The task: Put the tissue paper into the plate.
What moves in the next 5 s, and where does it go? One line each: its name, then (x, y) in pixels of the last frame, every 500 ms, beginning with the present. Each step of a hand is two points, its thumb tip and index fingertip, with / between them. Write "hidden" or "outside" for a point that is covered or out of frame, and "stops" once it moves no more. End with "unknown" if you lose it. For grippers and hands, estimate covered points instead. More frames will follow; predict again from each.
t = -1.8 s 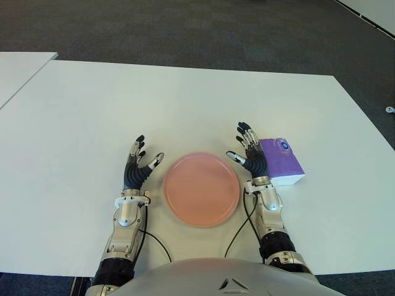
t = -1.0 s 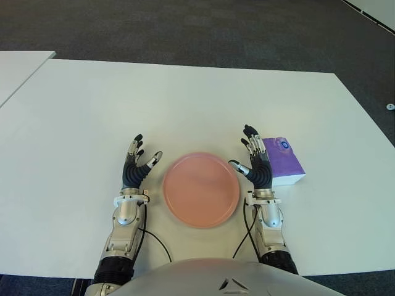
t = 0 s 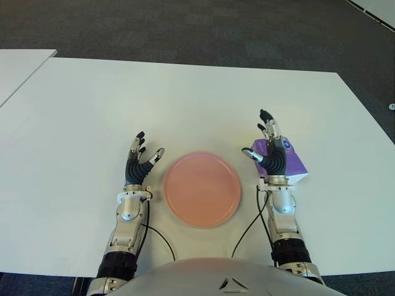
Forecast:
right robot hand: (243, 150)/(262, 111) (262, 129)/(286, 80) (269, 135)/(286, 88) (276, 141)/(285, 97) (283, 146)/(285, 105) (280, 158)/(277, 118) (279, 172)/(270, 133) (279, 181)/(266, 142) (279, 184)/(266, 147) (278, 171)/(268, 136) (276, 166)/(269, 131)

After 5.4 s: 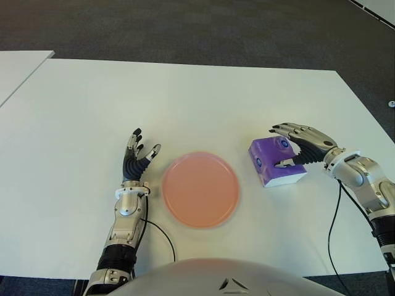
right robot hand: (275, 165)/(270, 131) (275, 165)/(269, 131) (283, 160)/(278, 124) (286, 160)/(281, 121) (286, 169)/(278, 130) (287, 175)/(276, 136) (281, 181)/(270, 144) (277, 179)/(266, 144) (273, 177)/(263, 143) (269, 177)/(260, 143) (268, 180)/(258, 146)

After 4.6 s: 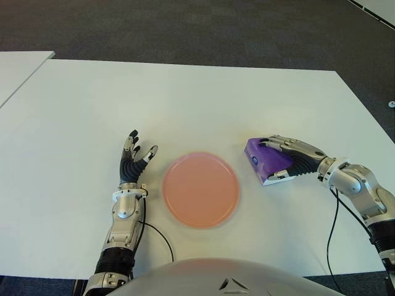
purple tissue pack: (272, 160) (272, 162) (268, 166) (267, 165) (260, 157) (256, 155) (252, 153) (252, 153) (251, 152) (248, 153) (246, 153)
left robot hand: (156, 147)/(136, 131) (156, 147)/(136, 131) (155, 149)/(135, 133) (153, 151)/(132, 136) (151, 154)/(130, 139) (149, 154)/(128, 139) (147, 154)/(127, 139) stops
right robot hand: (268, 178)/(259, 144) (268, 181)/(258, 147) (265, 189)/(254, 152) (260, 189)/(251, 152) (255, 182)/(245, 145) (251, 180)/(241, 143) (248, 178)/(238, 141) (248, 178)/(237, 141) (242, 174)/(241, 140) (239, 173)/(241, 141) (235, 171)/(241, 141)

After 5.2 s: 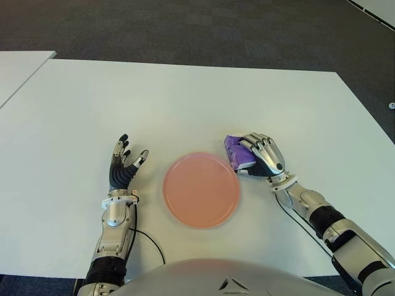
purple tissue pack: (245, 153) (252, 134) (257, 96) (242, 112) (226, 129) (217, 170) (212, 181) (208, 175) (206, 169) (205, 172) (207, 178)
pink round plate: (201, 190) (201, 190) (201, 190) (201, 190) (201, 190) (201, 190) (200, 190) (201, 187) (203, 182) stops
right robot hand: (235, 171)/(239, 142) (238, 154)/(248, 122) (236, 120)/(257, 81) (225, 138)/(240, 97) (214, 156)/(223, 113) (210, 194)/(210, 154) (209, 206)/(204, 168) (204, 198)/(200, 161) (200, 190)/(198, 155) (199, 195)/(194, 155) (200, 204)/(184, 154)

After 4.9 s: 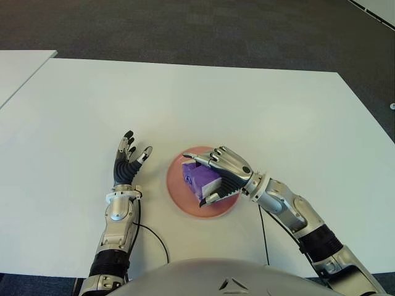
purple tissue pack: (207, 178) (209, 181) (211, 184) stops
right robot hand: (200, 205)/(183, 155) (200, 202)/(185, 150) (204, 192)/(192, 139) (227, 156)/(219, 105) (261, 128)/(263, 89) (272, 126)/(283, 96) (275, 127)/(288, 99) (275, 126)/(288, 99) (246, 144)/(257, 126) (241, 139)/(251, 123) (243, 139)/(252, 123)

